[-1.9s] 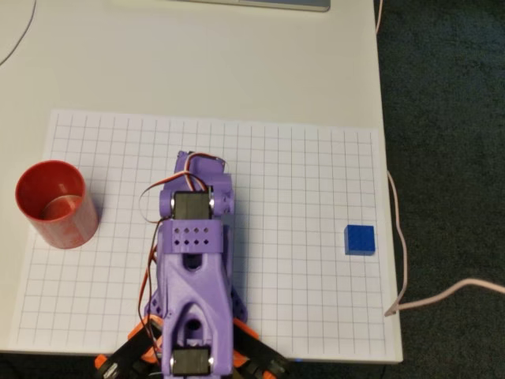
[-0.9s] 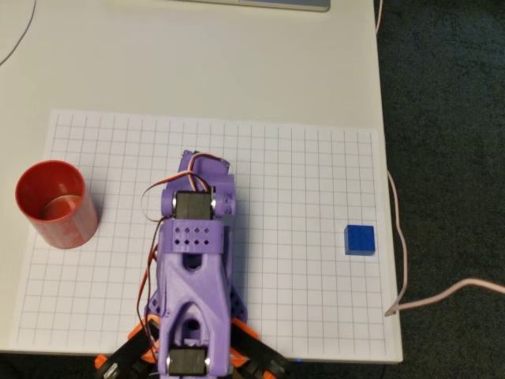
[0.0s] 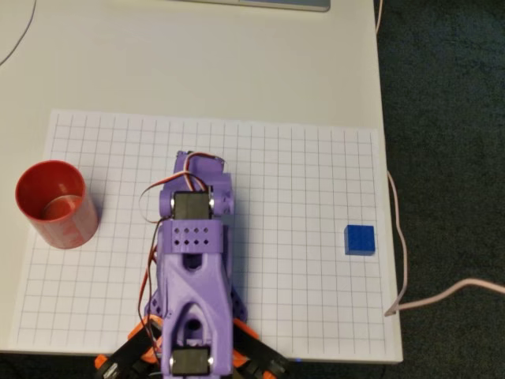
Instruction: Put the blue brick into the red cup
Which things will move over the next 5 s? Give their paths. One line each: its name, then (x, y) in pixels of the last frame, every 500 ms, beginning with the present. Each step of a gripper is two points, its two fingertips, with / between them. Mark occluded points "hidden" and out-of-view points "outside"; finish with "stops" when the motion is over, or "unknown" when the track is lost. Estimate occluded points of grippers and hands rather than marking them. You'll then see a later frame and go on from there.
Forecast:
blue brick: (360, 240) (360, 240) (360, 240) (360, 240) (360, 240) (360, 240) (360, 240) (360, 240) (352, 241) (341, 244) (334, 243)
gripper: (198, 175)/(198, 175) (208, 108)/(208, 108) (244, 62)/(244, 62) (312, 111)/(312, 111) (374, 165)/(374, 165) (380, 208)/(380, 208) (344, 226)/(344, 226) (343, 226)/(348, 225) (339, 226)/(417, 225) (323, 239)/(395, 235) (320, 243)/(339, 242)

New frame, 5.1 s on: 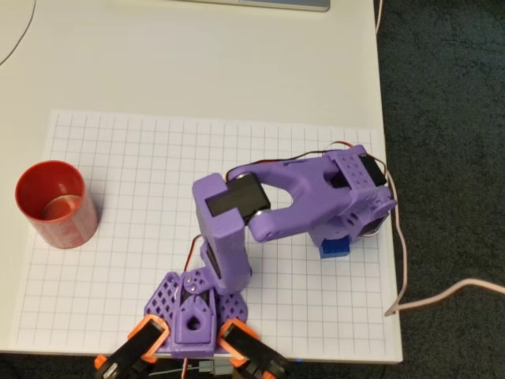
blue brick: (334, 242) (387, 222) hidden hidden hidden hidden (60, 207) stops
gripper: (320, 243)/(339, 242) (399, 198)/(421, 193) (264, 63)/(274, 41) (47, 153)/(37, 129) (57, 204)/(41, 183) (54, 203)/(13, 132) (56, 196)/(1, 107) (55, 196)/(55, 196) (139, 60)/(139, 60) (224, 40)/(224, 40) (209, 90)/(209, 90)

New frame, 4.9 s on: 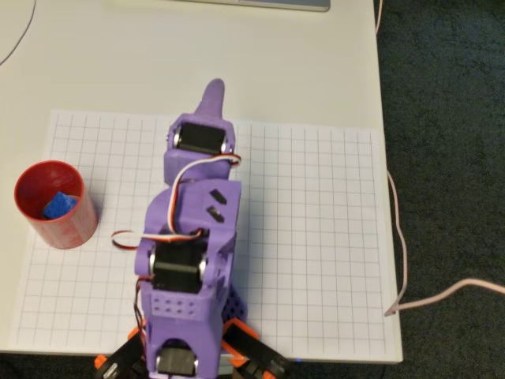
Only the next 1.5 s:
gripper: (215, 83)/(215, 83) (203, 156)/(203, 156) (202, 179)/(202, 179) (202, 179)/(202, 179)

